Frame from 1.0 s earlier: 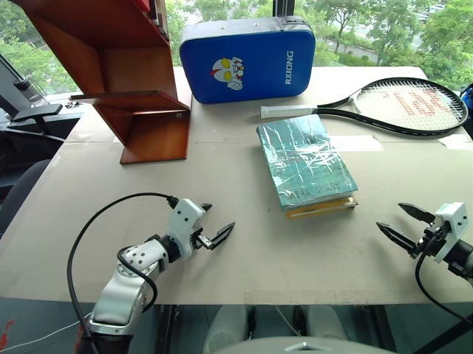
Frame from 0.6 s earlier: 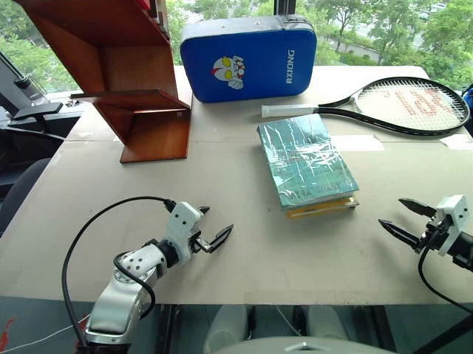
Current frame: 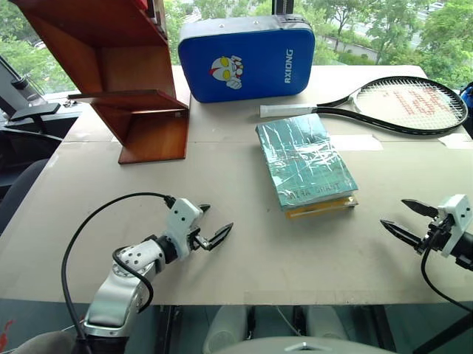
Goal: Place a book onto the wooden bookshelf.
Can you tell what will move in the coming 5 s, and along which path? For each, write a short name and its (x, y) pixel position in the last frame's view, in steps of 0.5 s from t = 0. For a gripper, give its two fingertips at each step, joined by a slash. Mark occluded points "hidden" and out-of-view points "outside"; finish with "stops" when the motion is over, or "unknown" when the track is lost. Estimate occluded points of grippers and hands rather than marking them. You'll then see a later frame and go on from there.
teal plastic-wrapped book: (305, 160) (305, 160) (305, 160) (286, 160) (282, 160) (285, 160) (279, 116) (210, 25) (164, 41) (131, 59) (117, 73)
left gripper: (211, 205)/(234, 223) (214, 176)/(234, 198) (208, 151)/(222, 179) (210, 153)/(226, 177) (234, 178)/(242, 178) (258, 183)/(264, 174) (259, 155)/(263, 146) (199, 34)/(206, 39) (133, 39)/(140, 51) (94, 55)/(100, 69) (56, 54)/(76, 80)
right gripper: (401, 200)/(380, 220) (397, 150)/(376, 159) (340, 141)/(336, 139) (323, 145)/(318, 145) (351, 152)/(337, 173) (369, 166)/(354, 193) (384, 147)/(366, 176) (381, 102)/(365, 132) (376, 80)/(360, 112) (375, 80)/(357, 112) (375, 82)/(356, 113)

